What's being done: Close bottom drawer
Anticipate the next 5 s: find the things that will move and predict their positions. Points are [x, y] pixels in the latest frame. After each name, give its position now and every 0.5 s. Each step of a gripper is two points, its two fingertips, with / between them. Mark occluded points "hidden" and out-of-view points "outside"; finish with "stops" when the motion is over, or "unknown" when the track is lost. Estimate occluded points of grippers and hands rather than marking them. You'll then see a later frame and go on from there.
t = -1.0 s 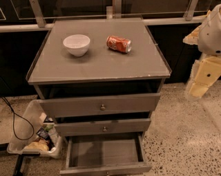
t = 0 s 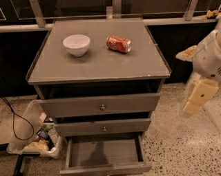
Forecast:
robot gripper with yellow fingers: [176, 57]/[183, 115] [168, 81]/[174, 138] [155, 100]/[161, 154] [152, 105]/[158, 159] [147, 117]/[152, 158] [141, 133]/[144, 156] [136, 149]/[136, 153] [135, 151]/[135, 155] [134, 153]/[134, 156] [133, 157]/[133, 160] [133, 158]/[133, 161]

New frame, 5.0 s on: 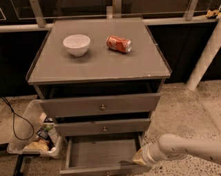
gray wooden drawer with metal knob: [105, 155] [105, 155] [105, 155] [105, 155] [105, 155] [105, 155] [105, 155] [105, 154] [105, 150] [104, 144] [104, 142]
robot gripper with yellow fingers: [133, 158]/[133, 161] [131, 162]/[132, 165] [130, 166]/[130, 169] [129, 169]/[129, 172] [128, 171]/[128, 173] [127, 172]/[127, 175] [126, 172]/[127, 175] [127, 170]/[128, 175] [128, 163]/[129, 175] [122, 156]/[123, 170] [119, 151]/[120, 153]

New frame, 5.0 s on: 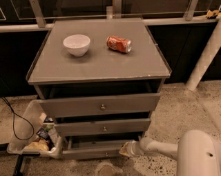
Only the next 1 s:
gray wooden drawer with metal knob: [104, 142] [104, 138] [104, 135]
robot gripper with yellow fingers: [119, 151]/[120, 153] [120, 147]/[120, 153] [121, 142]/[119, 161]

